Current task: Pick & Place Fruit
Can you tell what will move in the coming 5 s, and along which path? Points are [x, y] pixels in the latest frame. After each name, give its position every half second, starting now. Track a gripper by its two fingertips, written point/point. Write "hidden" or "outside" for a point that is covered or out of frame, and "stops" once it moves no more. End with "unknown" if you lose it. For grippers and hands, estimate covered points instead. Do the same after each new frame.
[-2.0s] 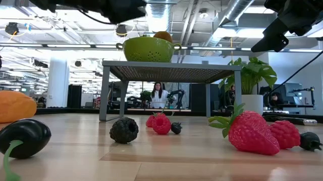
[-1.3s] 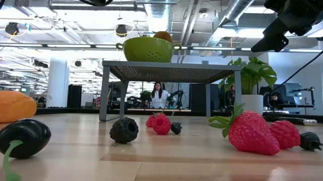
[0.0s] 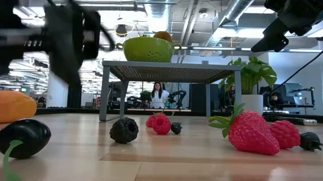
black cherry with green stem: [24, 139] [24, 139] [24, 139] [23, 139] [23, 139] [22, 139] [68, 87] [126, 23] hidden [147, 16] [146, 25]
robot's left gripper: [70, 73]/outside [83, 137]/outside [65, 163]/outside [65, 157]/outside [60, 155]/outside [53, 153]/[4, 166] [55, 151]/[7, 162] [135, 28]/[115, 16] outside [155, 17]/[156, 14] [151, 34]/[153, 32]

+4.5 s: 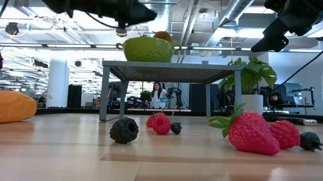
black cherry with green stem: [147, 16] [146, 25] [144, 35] hidden hidden hidden hidden hidden hidden hidden hidden
robot's left gripper: [155, 17]/[156, 14] [151, 34]/[153, 32] [151, 36]/[153, 33] [151, 32]/[154, 28] outside outside [132, 21]/[108, 10] [122, 72]/[91, 71] [122, 115]/[91, 127] [133, 123]/[104, 137] [135, 119]/[103, 131]

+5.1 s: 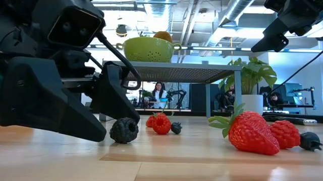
blackberry: [124, 130] [126, 130] [128, 129] [123, 130] [118, 131] [136, 105] hidden hidden hidden [153, 30] hidden
robot's left gripper: [136, 119]/[104, 131] [138, 128]/[106, 143] [142, 132]/[114, 145] [136, 136]/[118, 144] [135, 137]/[121, 143] [140, 128]/[126, 133] [178, 15]/[175, 6] outside [161, 18]/[163, 15] [158, 32]/[160, 30] [156, 33]/[159, 31]

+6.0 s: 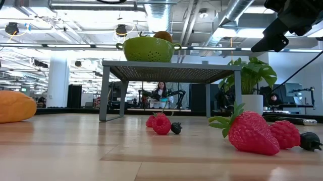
small strawberry with long stem: [155, 121] [155, 121] [155, 121] [155, 121] [155, 121] [154, 121] [157, 99] [160, 62] [158, 50] [155, 38] [153, 30]
robot's left gripper: outside outside [157, 66]/[140, 67] [169, 103]/[167, 106] [168, 107]/[167, 108] [168, 107]/[168, 107] [169, 101]/[169, 101] [171, 7]/[171, 7] outside [161, 8]/[161, 8] [156, 27]/[156, 27]

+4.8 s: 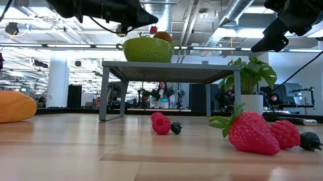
green colander: [148, 50] [148, 50] [149, 50] [149, 50] [149, 50] [150, 50] [152, 53] stops
robot's left gripper: [158, 20]/[158, 20] [154, 38]/[154, 38] [154, 39]/[154, 38] [156, 29]/[161, 20] [160, 4]/outside [164, 58]/[158, 49] [164, 98]/[166, 99] [161, 114]/[163, 121] [161, 111]/[165, 117] [159, 115]/[162, 121] [159, 119]/[161, 123]

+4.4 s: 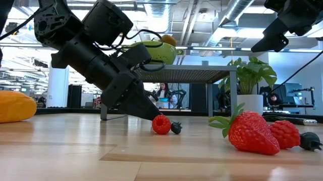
robot's left gripper: [160, 114]/[163, 119] [159, 119]/[161, 123] [160, 119]/[161, 122] [160, 119]/[163, 122] [163, 115]/[166, 119] [165, 111]/[169, 115] [168, 104]/[170, 108] [161, 55]/[166, 58] [156, 71]/[167, 73] [161, 103]/[171, 107] [161, 117]/[172, 122]

